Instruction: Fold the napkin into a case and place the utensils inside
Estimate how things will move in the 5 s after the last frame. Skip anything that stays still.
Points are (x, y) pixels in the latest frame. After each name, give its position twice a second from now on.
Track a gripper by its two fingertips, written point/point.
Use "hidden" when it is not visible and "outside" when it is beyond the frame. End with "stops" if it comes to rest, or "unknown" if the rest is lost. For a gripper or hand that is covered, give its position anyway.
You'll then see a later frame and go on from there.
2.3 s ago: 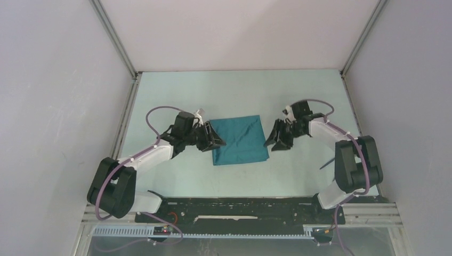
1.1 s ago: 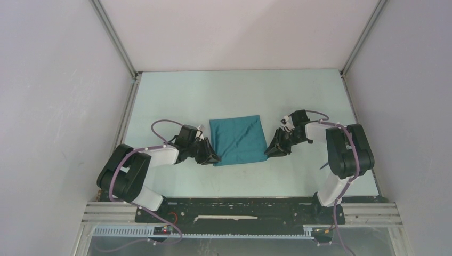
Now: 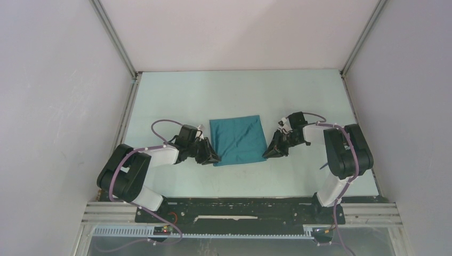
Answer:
robot's left gripper: (218, 161)/(220, 159) (218, 158)/(222, 155) (219, 164)/(219, 163) (219, 163)/(220, 163) (218, 164)/(220, 162) (212, 162)/(214, 161) (206, 164)/(208, 163) (212, 156)/(215, 153) (221, 152)/(223, 151) (218, 160)/(218, 160) (217, 159)/(219, 157)
robot's right gripper: (263, 156)/(263, 157) (257, 154)/(257, 154) (240, 141)/(240, 141) (222, 128)/(222, 128) (216, 124)/(216, 124) (215, 124)/(215, 124) (214, 122)/(214, 122) (212, 117)/(216, 120) (239, 110)/(243, 115) (240, 115)/(244, 121) (238, 111)/(242, 116)

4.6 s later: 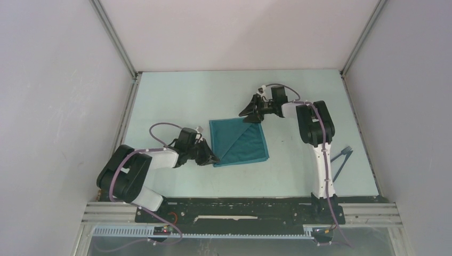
robot's left gripper: (219, 160)/(219, 160) (216, 153)/(220, 151) (216, 129)/(218, 129) (216, 157)/(216, 157) (217, 161)/(217, 161) (215, 162)/(215, 162) (199, 151)/(207, 147) (165, 146)/(175, 139) (161, 149)/(172, 143) stops
robot's right gripper: (240, 115)/(243, 120) (238, 110)/(242, 116) (239, 101)/(245, 106) (236, 111)/(240, 117) (239, 113)/(242, 119) (238, 111)/(242, 118) (237, 107)/(250, 111) (215, 149)/(225, 148) (210, 158)/(218, 157) (213, 160)/(220, 159) (213, 161)/(221, 159)

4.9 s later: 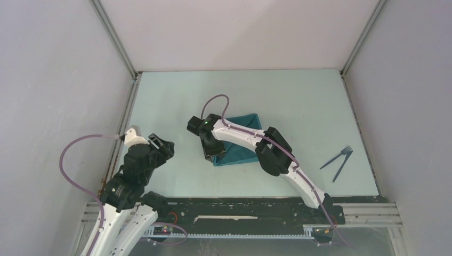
teal cloth napkin: (238, 140) (239, 140) (240, 139) (239, 139) (239, 139) (239, 139) (202, 139) (165, 144) (190, 150) (207, 153) (208, 154)
robot's left gripper: (161, 150)/(172, 143) (162, 150)/(174, 143) (176, 149)/(184, 137) (205, 137)/(212, 124) (210, 129)/(214, 123) (214, 124)/(214, 124) (183, 114)/(183, 114) (169, 109)/(169, 109) (219, 133)/(219, 133) (229, 122)/(242, 118) (223, 170)/(234, 172)
robot's right gripper: (213, 161)/(221, 159) (219, 159)/(219, 159) (222, 156)/(222, 156) (219, 153)/(219, 153) (220, 152)/(220, 152) (220, 152)/(220, 152) (193, 153)/(193, 153) (172, 156)/(172, 156) (219, 170)/(219, 170) (231, 171)/(236, 174) (239, 168)/(241, 170)

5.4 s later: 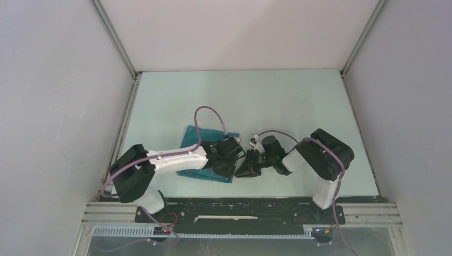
teal cloth napkin: (208, 154) (208, 154) (209, 155) (209, 156) (210, 156) (212, 155) (217, 154) (226, 157) (232, 156) stops
robot's left gripper: (225, 175)/(231, 176) (227, 177)/(229, 178) (229, 180)/(230, 180) (230, 179)/(233, 180) (217, 167)/(231, 170) (197, 163)/(211, 162) (195, 159)/(209, 156) (199, 158)/(210, 153) (188, 155)/(200, 148) (152, 144)/(165, 135) (173, 155)/(185, 148)
robot's right gripper: (234, 175)/(236, 176) (232, 177)/(233, 178) (232, 179)/(232, 179) (232, 179)/(232, 179) (229, 178)/(234, 181) (227, 181)/(229, 182) (244, 175)/(244, 175) (256, 173)/(256, 173) (260, 154)/(275, 152) (206, 179)/(219, 174) (214, 178)/(228, 174)

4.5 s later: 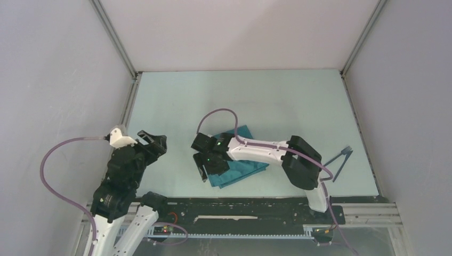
robot's left gripper: (151, 144)/(164, 135) (175, 156)/(187, 150) (195, 173)/(207, 169) (193, 169)/(201, 164) (211, 184)/(219, 180) (218, 189)/(222, 182) (220, 189)/(222, 181) (224, 186)/(224, 185) (218, 187)/(219, 185) (208, 185)/(215, 170) (161, 153)/(173, 144)
robot's right gripper: (205, 180)/(218, 175) (215, 177)/(229, 172) (228, 162)/(242, 160) (223, 178)/(236, 175) (252, 157)/(265, 158) (258, 162)/(269, 163) (259, 164)/(269, 165) (261, 162)/(270, 162) (260, 163)/(269, 163) (248, 172)/(259, 170) (207, 178)/(219, 174)

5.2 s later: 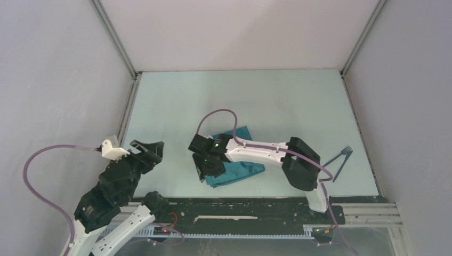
robot's left gripper: (149, 150)/(162, 141) (143, 151)/(157, 143) (143, 151)/(156, 144) (144, 152)/(158, 144) (171, 154)/(185, 146) (187, 160)/(197, 148) (183, 156)/(192, 146) (188, 164)/(198, 155) stops
robot's right gripper: (203, 180)/(214, 177) (205, 185)/(217, 180) (209, 184)/(219, 180) (215, 180)/(215, 180) (224, 176)/(224, 176) (219, 174)/(219, 174) (218, 180)/(226, 175) (250, 159)/(260, 160) (261, 160)/(268, 161) (263, 161)/(264, 161) (268, 158)/(268, 158)

